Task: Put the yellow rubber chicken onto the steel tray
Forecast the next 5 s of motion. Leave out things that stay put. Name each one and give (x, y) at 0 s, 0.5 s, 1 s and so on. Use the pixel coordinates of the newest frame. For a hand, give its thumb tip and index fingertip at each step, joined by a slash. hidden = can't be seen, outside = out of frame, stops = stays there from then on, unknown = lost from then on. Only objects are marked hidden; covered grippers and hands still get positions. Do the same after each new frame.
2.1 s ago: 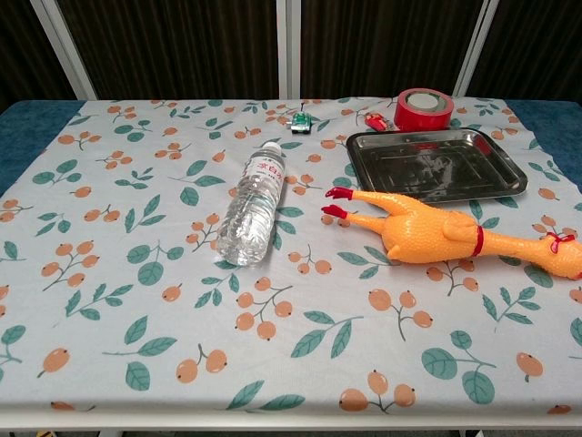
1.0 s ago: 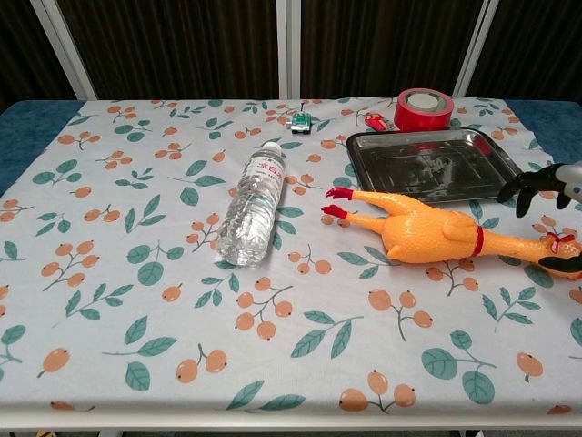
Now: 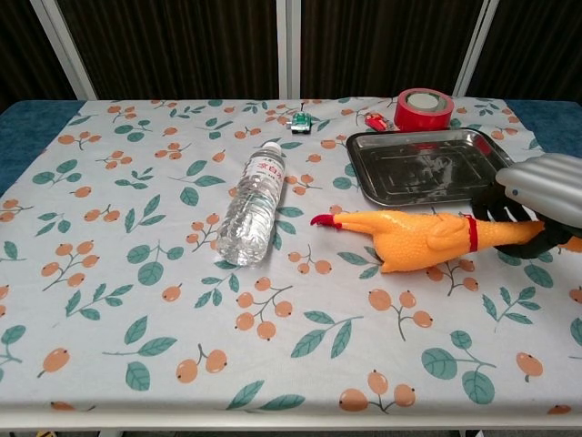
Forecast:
yellow rubber chicken: (447, 237) (384, 150) (281, 86) (208, 67) (182, 69) (171, 72) (170, 78) (170, 81) (171, 73) stops
left robot hand: outside (53, 89)/(54, 14) (71, 91)/(66, 14) (91, 103)/(80, 26) (104, 110)/(99, 36) (116, 110)/(124, 38) (123, 108)/(122, 46) (127, 111)/(117, 52) (130, 112)/(133, 41) (130, 115)/(130, 38) (132, 100)/(118, 35)
right robot hand: (497, 247)/(478, 221) (436, 152)/(411, 119) (335, 95)/(316, 53) (260, 85)/(250, 38) (231, 91)/(227, 42) (218, 97)/(216, 49) (212, 103)/(212, 55) (219, 98)/(220, 54) (220, 95)/(223, 50) (219, 97)/(222, 51) (221, 100)/(223, 52)

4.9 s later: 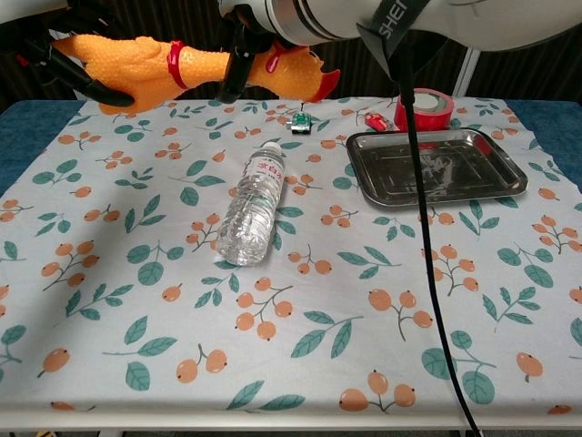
yellow rubber chicken: (173, 69) (171, 68) (177, 66) (173, 72) (177, 65) (183, 53) (203, 51) (297, 7) (404, 60) (434, 131) (443, 152)
left robot hand: (133, 100)/(120, 36) (130, 100)/(108, 33) (135, 94)/(130, 13) (127, 115)/(136, 23) (127, 98)/(119, 23) (136, 83)/(108, 11) (126, 101)/(112, 15) (73, 106)/(57, 16) (27, 109)/(10, 22) outside outside
right robot hand: (221, 101)/(223, 52) (222, 96)/(224, 50) (223, 97)/(228, 51) (216, 105)/(223, 57) (220, 106)/(229, 57) (225, 103)/(235, 57) (246, 95)/(253, 53) (318, 68)/(325, 36) (426, 112)/(425, 80) (473, 162)/(457, 125) (492, 186)/(452, 124)

